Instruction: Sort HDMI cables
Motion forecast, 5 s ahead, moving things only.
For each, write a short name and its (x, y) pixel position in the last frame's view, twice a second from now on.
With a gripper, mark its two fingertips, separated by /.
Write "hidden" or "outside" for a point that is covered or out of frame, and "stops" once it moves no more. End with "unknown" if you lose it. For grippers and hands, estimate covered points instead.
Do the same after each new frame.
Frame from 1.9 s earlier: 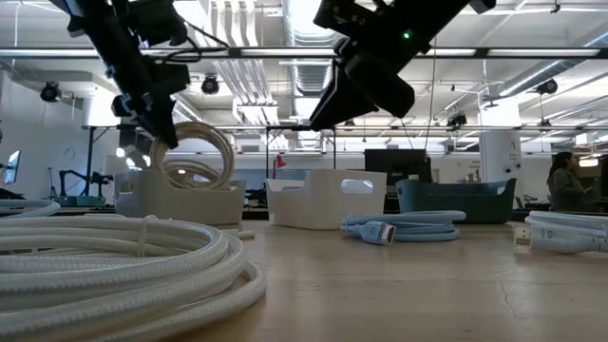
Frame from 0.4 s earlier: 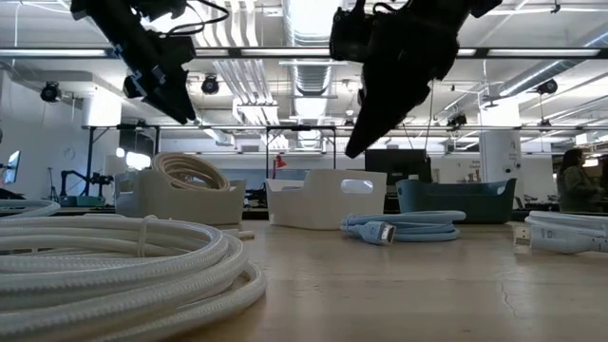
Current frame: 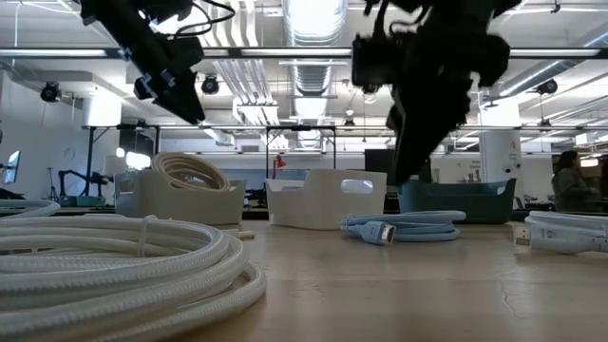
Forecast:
blue coiled cable: (404, 227) (407, 227) (425, 193) (440, 131) (441, 137) (452, 173) (455, 186) (453, 194) (455, 201) stops
robot's left gripper: (193, 119)/(200, 117) (195, 128)/(202, 127) (196, 129)/(203, 128) (198, 128)/(205, 127) (200, 127)/(207, 125) (200, 127)/(207, 125) (200, 127)/(208, 125) (200, 126)/(208, 125) (200, 126)/(208, 125) (200, 126)/(208, 125) (199, 134)/(207, 133)
robot's right gripper: (399, 181)/(396, 184) (410, 240)/(406, 235) (443, 218)/(441, 218) (421, 123)/(421, 123) (415, 139)/(417, 139) (420, 171)/(423, 171) (424, 178)/(430, 179) (411, 166)/(422, 166) (406, 161)/(418, 161) (424, 126)/(431, 132) (586, 197)/(589, 197)

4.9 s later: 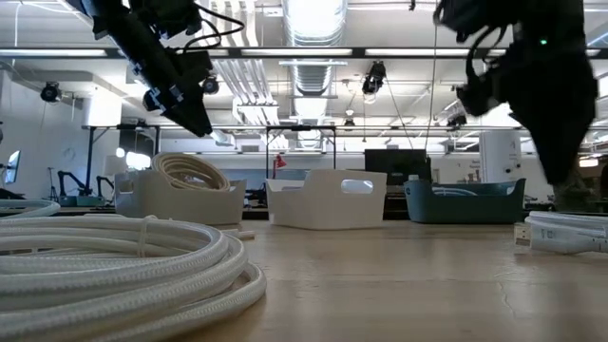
white coiled cable: (571, 233) (571, 233) (572, 234) (549, 230) (417, 148) (335, 117) (316, 150) (323, 169) (333, 183) (335, 196) (335, 196)
white plastic bin: (326, 199) (326, 199) (326, 199) (326, 199) (326, 199) (326, 199) (327, 199) (336, 199) (346, 199) stops
robot's left gripper: (200, 131)/(208, 130) (213, 129)/(219, 125) (218, 124)/(225, 120) (218, 124)/(225, 120) (218, 124)/(225, 120) (219, 123)/(226, 119) (219, 123)/(226, 119) (219, 123)/(226, 119) (219, 123)/(225, 119) (221, 123)/(227, 117) (222, 87)/(210, 66)
robot's right gripper: (555, 183)/(559, 184) outside (604, 230)/(597, 222) (603, 239)/(602, 237) (431, 138)/(431, 138) (355, 99)/(355, 99) (346, 142)/(346, 142) (351, 151)/(352, 151) (343, 145)/(352, 143) (322, 101)/(330, 100) (370, 85)/(377, 87)

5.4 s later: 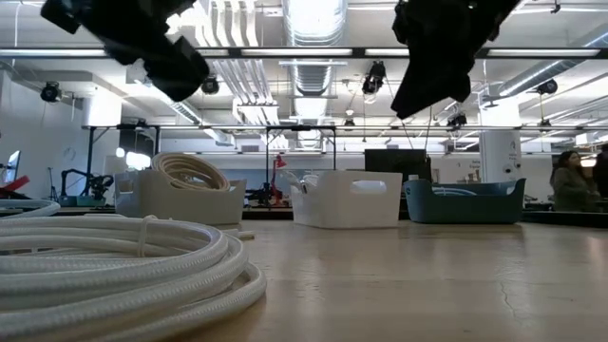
blue coiled cable: (19, 213) (19, 213) (9, 215) (5, 213) (11, 216) (59, 209) (154, 151) (208, 112) (237, 88) (246, 82) (248, 79)
robot's left gripper: (205, 79)/(184, 57) (16, 181)/outside outside outside outside outside (157, 137)/(154, 134) (225, 127)/(224, 127) (252, 101)/(252, 102) (263, 96)/(263, 97) (266, 93)/(266, 94)
robot's right gripper: (395, 109)/(399, 115) (408, 119)/(411, 125) (402, 120)/(404, 125) (397, 115)/(400, 120) (396, 116)/(399, 121) (390, 109)/(392, 114) (312, 52)/(310, 55) (273, 89)/(277, 96) (307, 59)/(312, 68) (287, 59)/(290, 70) (270, 38)/(271, 51)

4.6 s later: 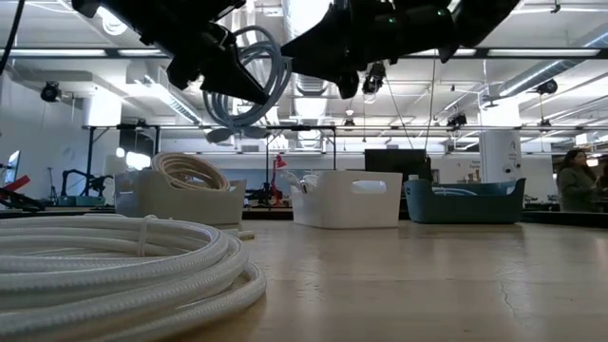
blue coiled cable: (247, 82) (248, 79) (251, 76) (260, 87) (313, 103) (391, 104) (426, 142) (430, 163) (434, 171) (443, 178) (454, 187)
robot's left gripper: (263, 96)/(263, 97) (266, 93)/(266, 94) (272, 84)/(273, 84) (273, 84)/(273, 85) (271, 83)/(273, 86) stops
robot's right gripper: (282, 53)/(285, 65) (269, 42)/(271, 55) (268, 42)/(270, 54) (272, 60)/(273, 63) (317, 77)/(318, 79) (402, 68)/(402, 69) (437, 122)/(437, 122) (440, 153)/(441, 154) (444, 159)/(449, 161) (446, 145)/(456, 149) (460, 125)/(471, 132)

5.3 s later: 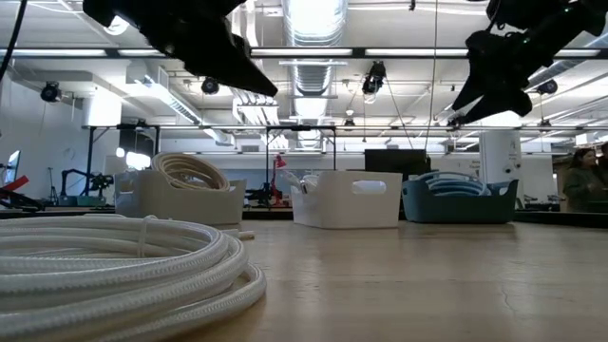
white braided coiled cable: (112, 276) (112, 276) (149, 252) (187, 229) (224, 205) (282, 181) (328, 165) (332, 180) (333, 186) stops
robot's left gripper: (274, 89)/(270, 86) (224, 136)/(205, 121) (152, 215)/(119, 196) (138, 276)/(104, 268) (238, 177)/(235, 177) (292, 104)/(295, 104) (293, 147)/(299, 148) (297, 146)/(307, 152) (302, 99)/(309, 100) (271, 100)/(276, 95) (264, 96)/(268, 92)
robot's right gripper: (454, 111)/(463, 122) (406, 72)/(405, 90) (395, 85)/(393, 103) (380, 38)/(377, 53) (380, 36)/(376, 51) (380, 36)/(377, 54) (383, 52)/(381, 70) (384, 53)/(381, 71) (388, 38)/(384, 62) (404, 2)/(395, 35) outside

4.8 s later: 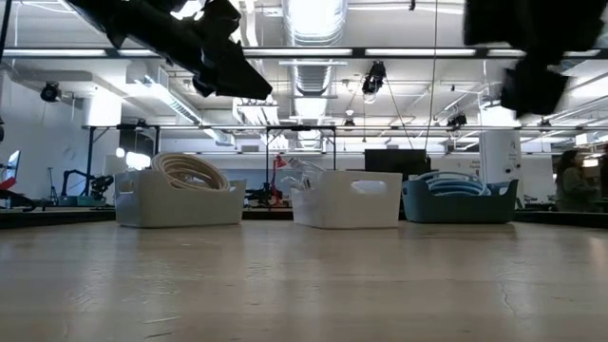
blue coiled cable: hidden hidden hidden hidden (510, 184) (451, 139) (435, 137) (451, 166) (452, 178) (454, 185) (454, 185)
robot's left gripper: (263, 95)/(268, 90) (263, 99)/(268, 94) (263, 100)/(268, 95) (263, 100)/(268, 95) (264, 97)/(269, 92) (265, 96)/(270, 91) (264, 96)/(270, 92) (264, 97)/(270, 92) (264, 97)/(269, 92) (255, 76)/(260, 69) (207, 60)/(209, 51)
robot's right gripper: (521, 79)/(510, 113) outside outside outside outside (434, 122)/(434, 122) (463, 127)/(464, 126) (466, 163)/(470, 162) (461, 160)/(472, 156) (419, 130)/(428, 129) (421, 62)/(419, 67)

